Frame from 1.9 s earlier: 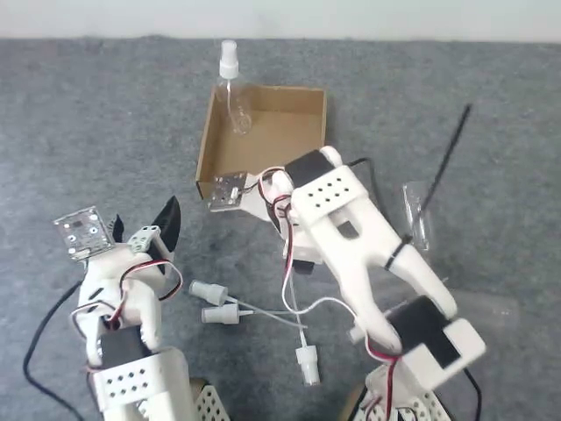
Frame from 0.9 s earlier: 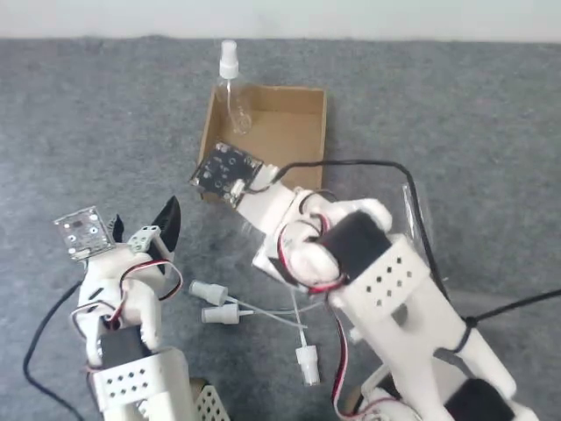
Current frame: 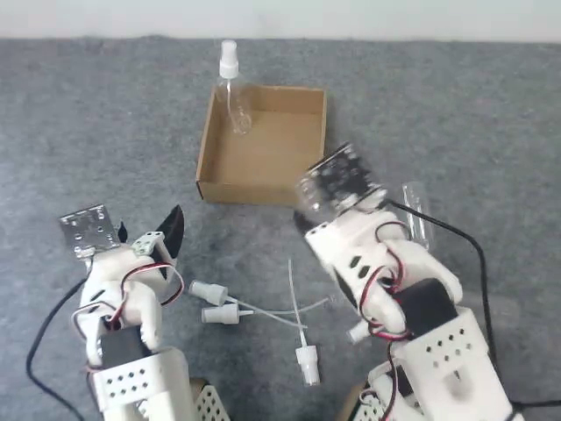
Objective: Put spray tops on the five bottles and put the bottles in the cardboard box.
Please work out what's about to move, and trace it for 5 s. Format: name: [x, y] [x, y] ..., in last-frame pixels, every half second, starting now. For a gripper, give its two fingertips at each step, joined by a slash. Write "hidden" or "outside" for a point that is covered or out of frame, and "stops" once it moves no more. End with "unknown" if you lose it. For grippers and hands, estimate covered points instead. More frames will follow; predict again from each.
clear plastic bottle: [323, 203] [366, 174] stops
white spray top with tube: [233, 300] [233, 300] [233, 300] [233, 300] [233, 300] [234, 300] [235, 300] [236, 301] [243, 306] [249, 310] [248, 313]
white spray top with tube: [245, 312] [245, 312] [245, 312] [245, 312] [245, 312] [245, 312] [245, 312] [245, 312] [246, 319] [246, 323] [246, 328]
left gripper: [122, 220]/[179, 204] [123, 211]/[190, 206] [146, 233]/[216, 229] [151, 254]/[214, 246] [166, 283]/[226, 260] [181, 298]/[236, 272] [186, 290]/[230, 267] [183, 286]/[202, 276] [195, 289]/[224, 277] [203, 290]/[226, 283] [208, 294]/[228, 291]
right gripper: [295, 211]/[332, 189] [339, 171]/[386, 164] stops

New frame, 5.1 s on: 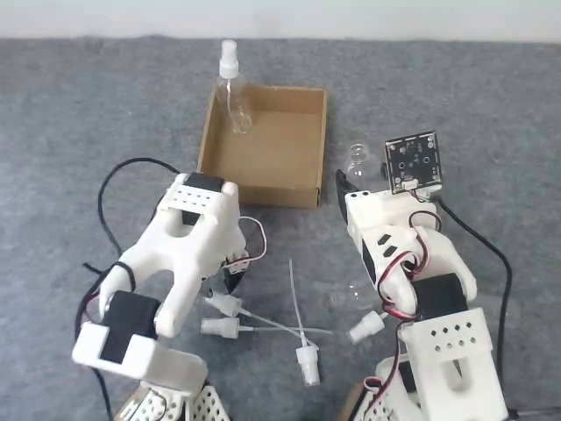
clear plastic bottle: [364, 173] [364, 173] [364, 173] [374, 170] [385, 167] [392, 164] [401, 161] [409, 159] stops
white spray top with tube: [248, 314] [248, 316] [244, 326] [245, 328] [245, 328] [245, 328] [245, 328] [245, 328] [245, 328] hidden hidden
white spray top with tube: [246, 329] [246, 331] [249, 347] [251, 349] [251, 349] [251, 349] [251, 349] [251, 349] [250, 349] [240, 342] [225, 330]
white spray top with tube: [304, 340] [304, 340] [312, 340] [316, 339] stops
left gripper: [209, 296]/[230, 293] [209, 296]/[230, 294] [210, 291]/[230, 289] [216, 290]/[228, 291] [222, 294]/[231, 298] [223, 296]/[238, 302] [229, 303]/[248, 313] [249, 323]/[266, 341] [258, 335]/[269, 350] [251, 328]/[259, 337] [236, 312]/[243, 317]
right gripper: [337, 169]/[384, 162] [337, 169]/[384, 162] [337, 169]/[384, 162] [347, 167]/[394, 161] [358, 163]/[405, 160] [366, 160]/[412, 158] [375, 157]/[422, 156] [384, 153]/[430, 155] stops

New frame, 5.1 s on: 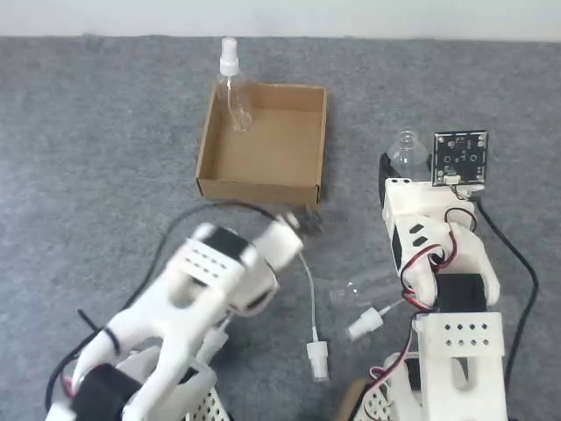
white spray top with tube: [222, 328] [185, 322] [149, 316] [112, 310] stops
left gripper: [233, 309]/[239, 313] [168, 297]/[174, 299] [103, 285]/[110, 285] [39, 274]/[45, 271] [11, 291]/[39, 263] [4, 298]/[27, 287] [20, 304]/[36, 311] [41, 311]/[55, 326] [55, 316]/[68, 334] [58, 312]/[72, 331] [51, 303]/[60, 326]

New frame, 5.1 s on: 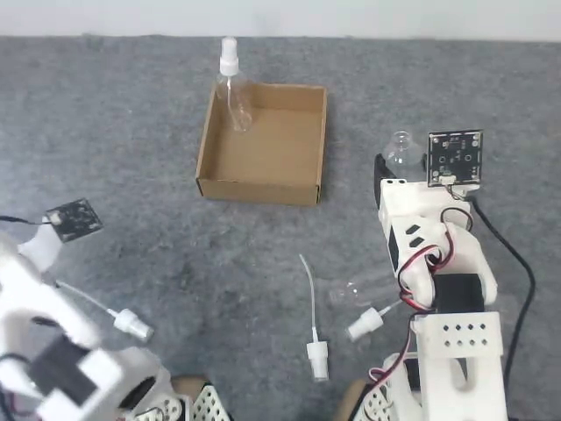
clear plastic bottle: [404, 159] [404, 159] [403, 160] [398, 161] [391, 162] [363, 168] [342, 178] [335, 188] [327, 195] [320, 197] [314, 199]
left gripper: [49, 301]/[57, 325] [57, 301]/[69, 320] [64, 302]/[81, 315] [60, 301]/[72, 309] [60, 279]/[70, 283] [66, 243]/[75, 243] [73, 220]/[85, 217] [82, 204]/[96, 200] [103, 183]/[120, 181] [119, 143]/[142, 141] [121, 106]/[147, 98]
right gripper: [379, 153]/[425, 154] [378, 154]/[425, 154] [378, 154]/[424, 154] [372, 156]/[419, 155] [365, 158]/[411, 156] [336, 168]/[382, 160] [314, 180]/[359, 167] [305, 189]/[350, 173] [298, 193]/[341, 175] [291, 195]/[334, 175] [286, 196]/[328, 177]

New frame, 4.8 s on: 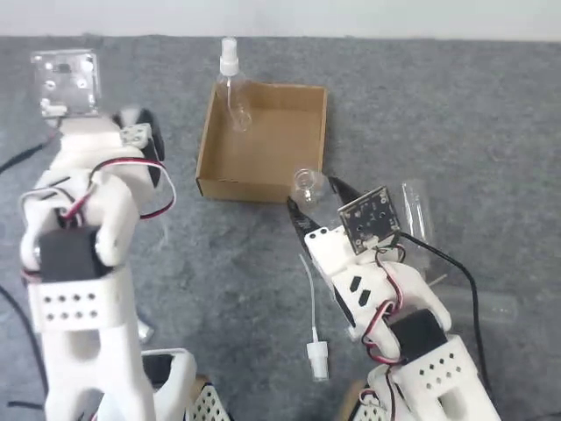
clear plastic bottle: [316, 198] [308, 202] [290, 214] [274, 226] [269, 232] [268, 232] [268, 232] [268, 232] [278, 227] [284, 224] [290, 221]
white spray top with tube: [144, 153] [155, 133] [151, 132] [154, 138] [179, 142] [198, 153] [220, 169] [237, 181] [256, 190] [266, 193] [272, 194]
left gripper: [119, 113]/[146, 109] [119, 99]/[146, 86] [106, 105]/[136, 87] [104, 113]/[135, 94] [133, 115]/[164, 99] [159, 122]/[188, 111] [191, 136]/[219, 128] [214, 145]/[244, 140] [237, 157]/[263, 156] [246, 164]/[276, 168] [251, 170]/[288, 178]
right gripper: [288, 196]/[330, 176] [281, 199]/[322, 179] [262, 212]/[300, 188] [242, 226]/[279, 198] [236, 233]/[273, 204] [236, 233]/[272, 204] [236, 233]/[272, 204] [236, 233]/[272, 204] [245, 227]/[281, 199] [252, 223]/[289, 195] [259, 220]/[296, 193]

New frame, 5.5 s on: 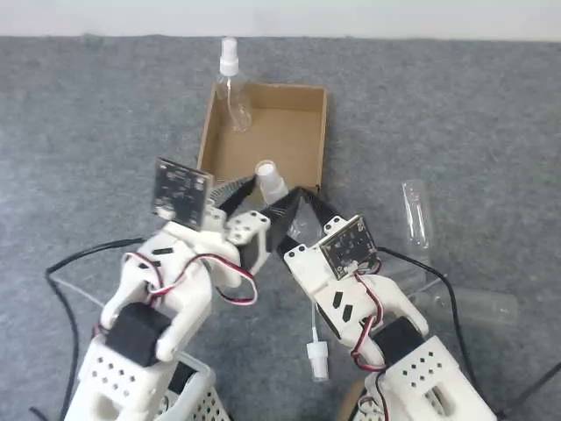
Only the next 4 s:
clear plastic bottle: [295, 218] [286, 221] [283, 222] [283, 223] [285, 225] [289, 219] [291, 220] stops
white spray top with tube: [279, 196] [269, 196] [266, 202] [267, 204] [269, 206] [272, 200] [277, 198] [282, 196] [285, 195]
left gripper: [257, 175]/[300, 188] [218, 156]/[280, 160] [181, 142]/[242, 133] [195, 160]/[254, 155] [206, 161]/[265, 161] [178, 163]/[238, 158] [192, 168]/[251, 169] [206, 172]/[265, 180] [215, 175]/[273, 187]
right gripper: [266, 217]/[302, 190] [254, 220]/[292, 193] [251, 220]/[288, 194] [252, 221]/[289, 196] [253, 224]/[290, 198] [257, 217]/[295, 192] [259, 218]/[297, 192] stops

